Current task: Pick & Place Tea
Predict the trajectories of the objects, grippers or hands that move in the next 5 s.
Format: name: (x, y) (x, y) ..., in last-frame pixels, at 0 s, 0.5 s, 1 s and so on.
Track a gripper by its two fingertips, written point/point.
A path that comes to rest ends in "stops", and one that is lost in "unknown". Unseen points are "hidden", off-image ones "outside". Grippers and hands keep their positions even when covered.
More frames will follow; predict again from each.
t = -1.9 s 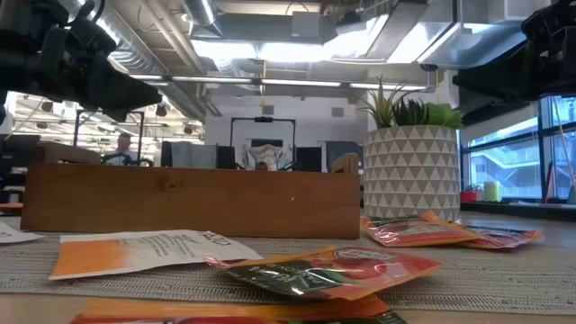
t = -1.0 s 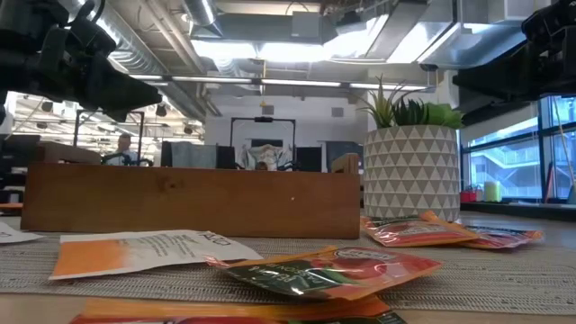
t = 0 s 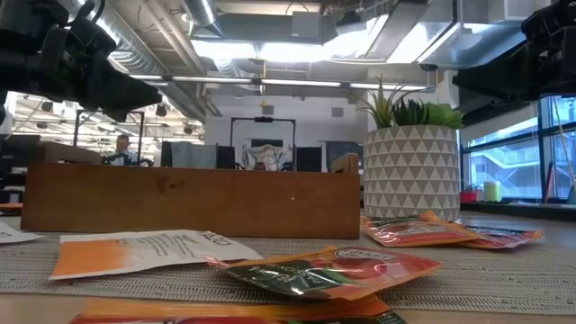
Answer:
robot's left gripper: (161, 99)/(157, 94) (161, 99)/(157, 94) (161, 99)/(157, 94) (161, 99)/(157, 94) (162, 100)/(158, 95) (162, 100)/(158, 95) (167, 51)/(162, 41) (279, 22)/(276, 13) (427, 73)/(429, 66) (478, 133)/(478, 132) (476, 202)/(476, 202)
robot's right gripper: (456, 77)/(451, 82) (455, 77)/(451, 82) (455, 77)/(451, 82) (460, 69)/(453, 80) (461, 55)/(448, 83) (463, 57)/(449, 86) (484, 7)/(453, 45) (436, 31)/(423, 72) (508, 126)/(499, 157) (517, 196)/(518, 221) (517, 209)/(521, 235)

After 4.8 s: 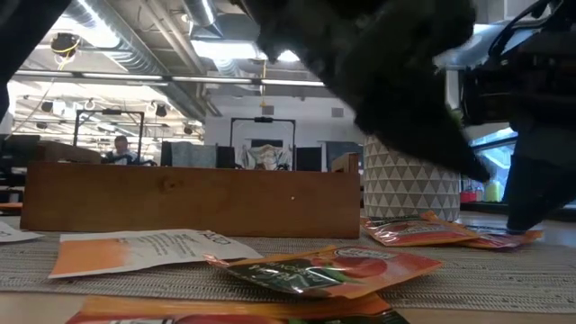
orange peach tea packet: (493, 237) (489, 233) (478, 233) (474, 234) (469, 227) (462, 213) (420, 137) (338, 60) (289, 79) (276, 144) (275, 167)
orange peach tea packet: (419, 230) (415, 230) (426, 228) (430, 227) (421, 228) (429, 227) (417, 238) stops
wooden tea box: (191, 199) (175, 198) (169, 198) stops
white and orange Tazo tea packet: (149, 252) (146, 250) (134, 247) stops
orange peach tea packet: (327, 272) (323, 272) (301, 269) (296, 268) stops
robot's left gripper: (482, 183)/(483, 183) (466, 228)/(466, 228) (469, 245)/(469, 245) (470, 246)/(470, 246) (475, 220)/(475, 220) (434, 139)/(434, 138) (362, 35)/(362, 34) (282, 48)/(282, 47) (264, 58)/(264, 57) (259, 67)/(259, 67) (259, 67)/(259, 67)
robot's right gripper: (513, 209)/(517, 234) (520, 215)/(527, 243) (508, 224)/(516, 248) (519, 238)/(520, 247) (519, 220)/(519, 221) (516, 217)/(516, 217) (469, 123)/(469, 123) (377, 57)/(377, 57) (329, 86)/(329, 86) (313, 141)/(313, 141) (312, 150)/(312, 150)

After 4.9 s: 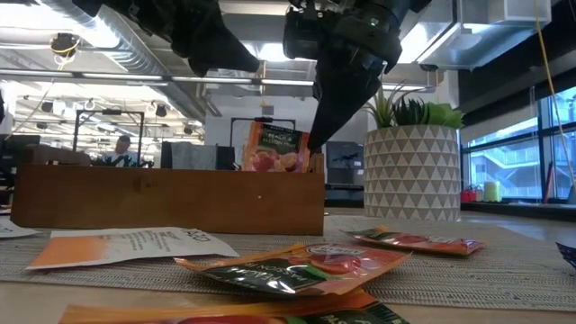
orange peach tea packet: (275, 164) (275, 178) stops
robot's left gripper: (259, 67)/(259, 67) (259, 67)/(259, 67) (264, 58)/(264, 58) (318, 19)/(318, 19) (409, 30)/(409, 30) (390, 57)/(391, 56) (378, 91)/(378, 90) (381, 84)/(381, 84) outside outside outside
robot's right gripper: (312, 150)/(312, 150) (312, 149)/(311, 150) (374, 125)/(371, 127) (498, 106)/(480, 122) (534, 143)/(514, 159) (460, 150)/(448, 160) (418, 159)/(409, 165) (408, 150)/(402, 159) (458, 97)/(445, 120) outside/(534, 116) outside

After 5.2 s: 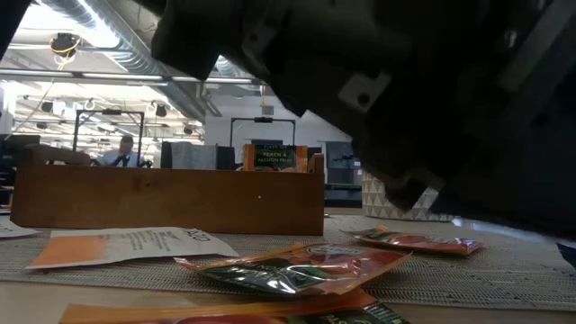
dark blackcurrant tea packet: (571, 256) hidden hidden hidden (436, 14) (278, 37) (215, 133) (206, 154) (197, 178) stops
robot's right gripper: outside outside outside outside outside (280, 15)/(280, 16) (238, 132)/(238, 132) (235, 139)/(236, 139) (232, 136)/(234, 137) (364, 44)/(357, 59) (447, 148)/(438, 159)

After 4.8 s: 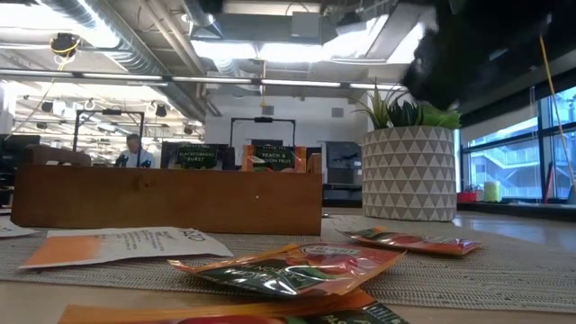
orange peach tea packet: (411, 241) (411, 241) (411, 241) (408, 240) (397, 234) (394, 233) (409, 225) (394, 180) (375, 165) (378, 166) (382, 166)
robot's left gripper: outside (424, 56)/(424, 56) outside outside outside outside outside outside outside (333, 25)/(335, 23) (351, 89)/(363, 75)
robot's right gripper: (436, 93)/(424, 109) (405, 156)/(399, 164) (395, 157)/(378, 168) (388, 235)/(366, 231) (392, 256)/(380, 251) (391, 257)/(387, 255) (397, 214)/(396, 214) (371, 118)/(371, 118) (371, 113)/(371, 113) stops

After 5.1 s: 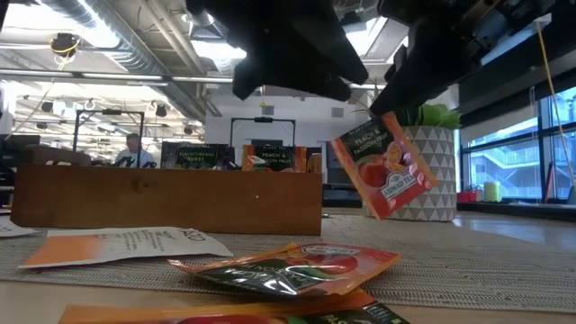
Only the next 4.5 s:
orange peach tea packet: (274, 183) (274, 183) (274, 183) (274, 183) (274, 183) (274, 183) hidden hidden hidden (285, 183)
orange peach tea packet: (383, 165) (392, 156) (383, 144) (387, 146) (335, 98) (281, 134) (276, 146) (279, 155) (282, 169) (285, 183)
wooden tea box: (167, 198) (167, 198) (167, 198) (167, 198) (167, 198) (167, 198) (169, 198) (175, 198) (179, 198) (183, 198)
robot's left gripper: (350, 94)/(364, 79) (357, 132)/(374, 118) (363, 129)/(368, 125) (366, 127)/(367, 127) (310, 84)/(310, 83) (266, 123)/(266, 123) (262, 135)/(262, 135) (274, 133)/(274, 133) (273, 133)/(273, 132) (274, 128)/(273, 125)
robot's right gripper: (377, 112)/(377, 112) (371, 91)/(370, 91) (370, 90)/(370, 90) (383, 90)/(379, 94) (434, 105)/(416, 122) (466, 121)/(444, 136) (461, 122)/(441, 136) stops

